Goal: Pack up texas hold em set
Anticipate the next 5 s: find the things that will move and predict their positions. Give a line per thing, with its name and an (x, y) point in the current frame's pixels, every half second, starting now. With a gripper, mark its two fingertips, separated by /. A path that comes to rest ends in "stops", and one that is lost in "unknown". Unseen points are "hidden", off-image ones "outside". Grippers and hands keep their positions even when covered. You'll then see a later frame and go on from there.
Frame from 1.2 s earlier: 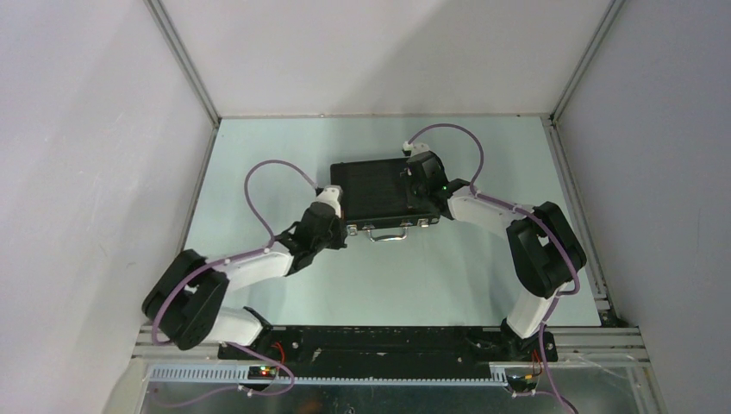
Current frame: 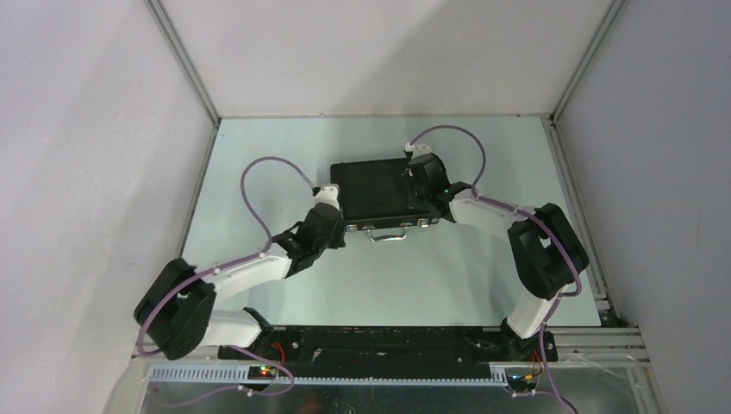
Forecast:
robot's left gripper: (337, 229)/(344, 230) (370, 194)/(376, 195) (380, 202)/(385, 203) (381, 202)/(385, 203) (382, 202)/(386, 203) (365, 207)/(371, 208) (278, 204)/(313, 202) (233, 222)/(266, 210) (233, 208)/(264, 196) (227, 214)/(259, 202) (232, 207)/(263, 198)
robot's right gripper: (410, 197)/(410, 197) (422, 207)/(422, 207) (428, 241)/(428, 241) (429, 220)/(429, 220) (433, 228)/(433, 228) (445, 217)/(445, 217) (459, 211)/(494, 209) (484, 208)/(518, 210) (487, 201)/(521, 204) stops

